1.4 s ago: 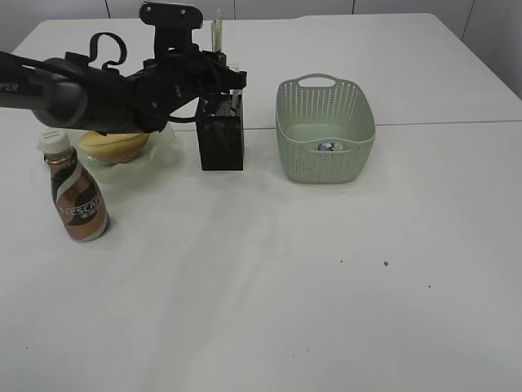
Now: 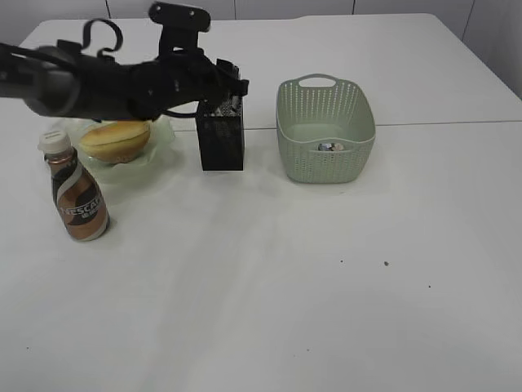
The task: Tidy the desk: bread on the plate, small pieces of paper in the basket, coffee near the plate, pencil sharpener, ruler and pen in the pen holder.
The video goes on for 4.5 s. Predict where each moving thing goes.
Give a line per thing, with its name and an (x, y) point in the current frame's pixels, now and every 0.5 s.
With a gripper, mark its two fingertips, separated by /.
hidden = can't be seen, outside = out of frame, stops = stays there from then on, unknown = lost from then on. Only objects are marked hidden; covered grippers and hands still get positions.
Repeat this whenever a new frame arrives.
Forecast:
robot's left gripper: (218, 67)/(241, 72) (170, 49)/(196, 55) outside/(22, 87) outside outside stops

